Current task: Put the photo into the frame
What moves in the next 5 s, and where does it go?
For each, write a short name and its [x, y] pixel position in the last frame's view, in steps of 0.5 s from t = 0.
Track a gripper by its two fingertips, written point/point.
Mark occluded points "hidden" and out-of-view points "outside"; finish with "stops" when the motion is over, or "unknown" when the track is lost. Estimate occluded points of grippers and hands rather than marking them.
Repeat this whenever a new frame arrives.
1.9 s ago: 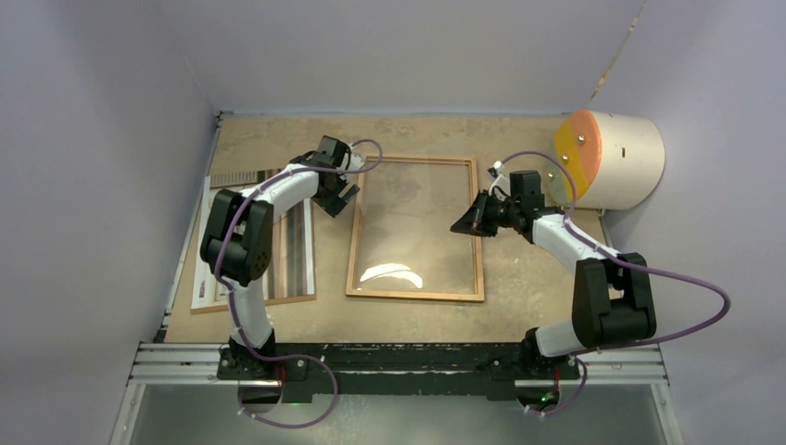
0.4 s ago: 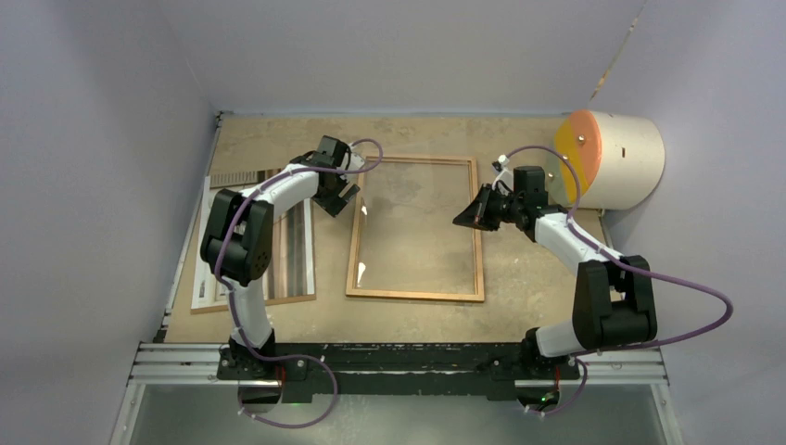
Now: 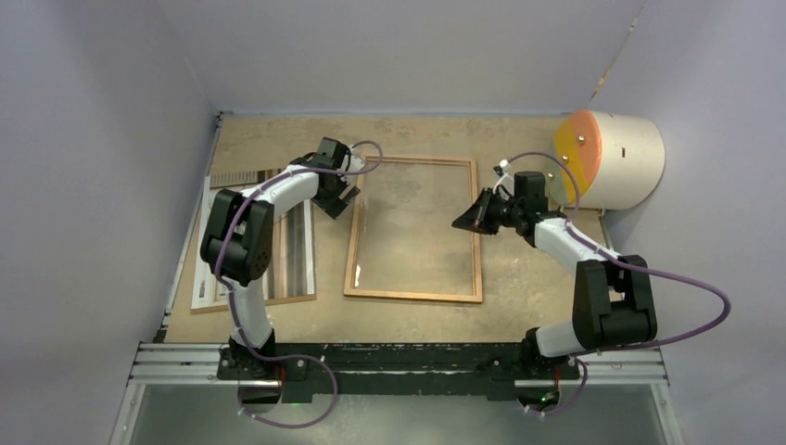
robot's left gripper: [310, 194]/[332, 213] [314, 203]/[337, 220] [317, 205]/[341, 222] [317, 208]/[340, 223] [318, 208]/[341, 223] [319, 211]/[341, 226] [323, 216]/[344, 230] [317, 216]/[339, 230] [301, 210]/[325, 222] stops
robot's right gripper: [453, 224]/[453, 224] [451, 233]/[451, 233] [446, 234]/[446, 234] [446, 240]/[446, 240] [445, 241]/[445, 241] [437, 233]/[437, 233] [430, 223]/[430, 223] [432, 210]/[432, 210] [432, 224]/[432, 224] [437, 249]/[437, 249] [442, 247]/[442, 247]

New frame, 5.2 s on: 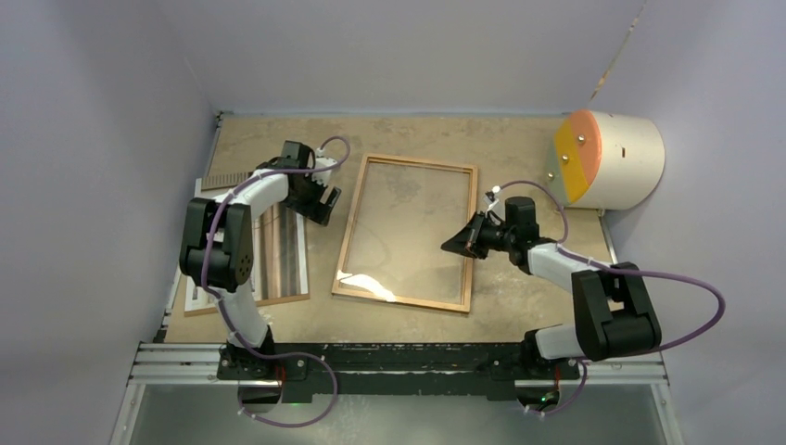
robot's left gripper: [303, 210]/[327, 223] [303, 210]/[327, 223] [304, 210]/[328, 223] [305, 210]/[329, 223] [306, 210]/[330, 223] [314, 214]/[337, 228] stops
robot's right gripper: [442, 245]/[442, 245] [443, 242]/[443, 242] [447, 241]/[447, 241] [448, 243]/[448, 243] [449, 243]/[449, 243] [447, 228]/[447, 228] [444, 226]/[444, 226] [436, 224]/[436, 224] [431, 221]/[431, 221] stops

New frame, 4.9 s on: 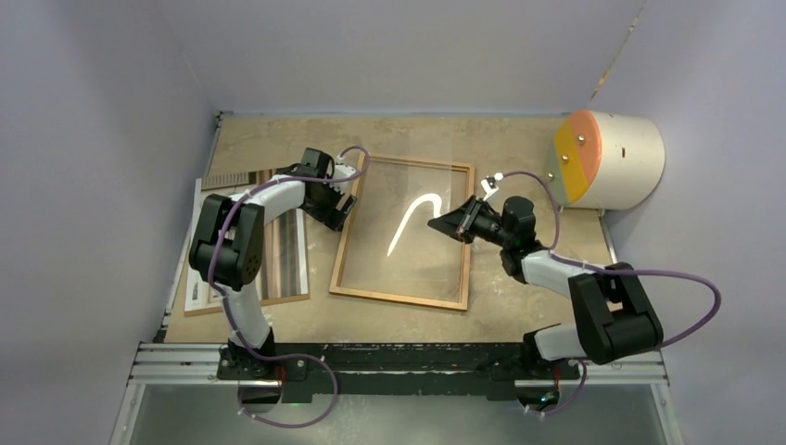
clear plastic sheet: [402, 219] [402, 218] [404, 226] [405, 230] [404, 228] [402, 228] [402, 228] [402, 228] [401, 228] [401, 229] [405, 236]
robot's right gripper: [428, 222]/[428, 222] [432, 223]/[432, 223] [435, 229]/[435, 229] [435, 241]/[435, 241] [430, 236]/[430, 236] [427, 229]/[427, 229] [424, 229]/[424, 229] [422, 227]/[422, 227] [419, 226]/[419, 226] [421, 234]/[421, 234] [423, 246]/[428, 248]

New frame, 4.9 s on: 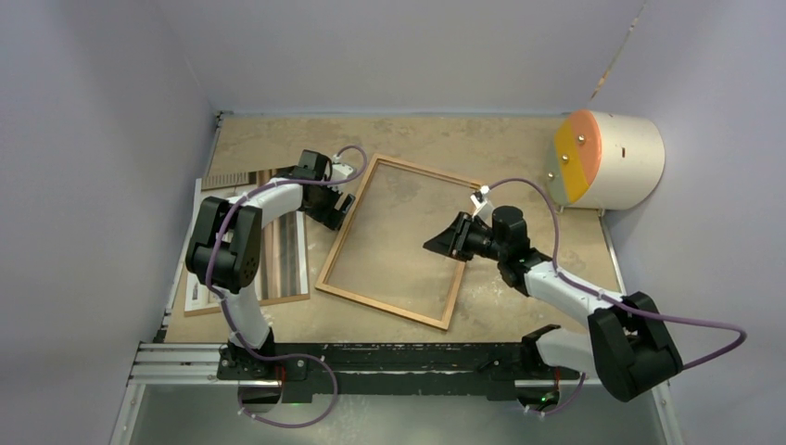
robot's right gripper: [424, 245]/[428, 247] [423, 249]/[432, 252] [424, 248]/[439, 250] [425, 245]/[444, 248] [430, 241]/[453, 244] [436, 238]/[461, 241] [437, 237]/[463, 241] [442, 240]/[467, 245] [450, 241]/[473, 250] [445, 216]/[466, 226] [444, 189]/[473, 198]

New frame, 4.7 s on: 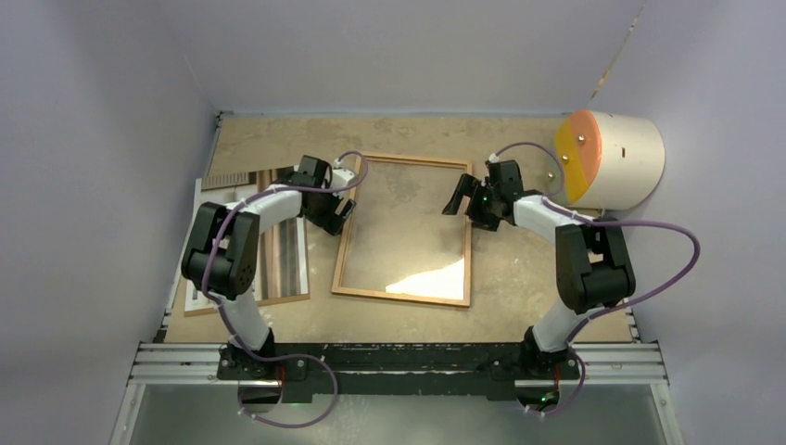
wooden picture frame: [407, 227] [407, 227] [407, 227] [409, 227] [413, 227] [417, 227] stops
clear plastic sheet: [407, 227] [407, 227] [407, 227] [409, 227] [413, 227] [417, 227] stops
photo of plant and curtains: [248, 236] [248, 236] [248, 236] [248, 236] [248, 236] [248, 236] [248, 236] [248, 236] [253, 234] [263, 229] [272, 226]
brown backing board: [248, 241] [248, 241] [248, 241] [248, 241] [248, 241] [248, 241] [248, 241] [248, 241] [253, 239] [263, 234] [272, 230]
robot's left gripper: [319, 217]/[341, 231] [273, 182]/[302, 197] [160, 198]/[187, 203] [154, 233]/[173, 238] [176, 236]/[195, 242] [207, 217]/[228, 225] [176, 236]/[191, 240] [167, 247]/[181, 250] [171, 257]/[186, 260] [194, 240]/[208, 244] [200, 235]/[215, 240]
robot's right gripper: [444, 212]/[471, 223] [398, 172]/[428, 175] [295, 219]/[324, 211] [304, 231]/[332, 225] [306, 229]/[333, 226] [322, 232]/[348, 232] [324, 232]/[348, 232] [324, 232]/[348, 232] [325, 232]/[347, 232] [324, 232]/[347, 233] [313, 238]/[332, 239]

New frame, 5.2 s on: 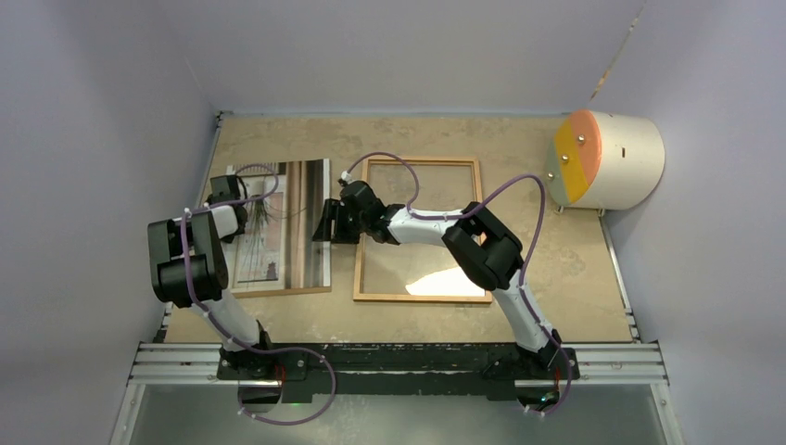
photo of plant and curtains: [275, 225] [276, 226] [278, 229] [278, 229] [288, 225] stops
brown backing board: [275, 230] [276, 231] [278, 234] [278, 234] [288, 230] stops
robot's left gripper: [202, 234]/[217, 239] [205, 233]/[218, 238] [205, 232]/[218, 238] [205, 231]/[218, 238] [210, 221]/[227, 229] [211, 187]/[233, 194] [208, 180]/[230, 186] [219, 179]/[239, 184] stops
robot's right gripper: [314, 240]/[331, 242] [316, 245]/[330, 244] [316, 253]/[330, 249] [311, 250]/[325, 246] [308, 237]/[329, 231] [326, 190]/[351, 189] [333, 182]/[357, 183] [335, 169]/[355, 170] [335, 165]/[355, 165] stops

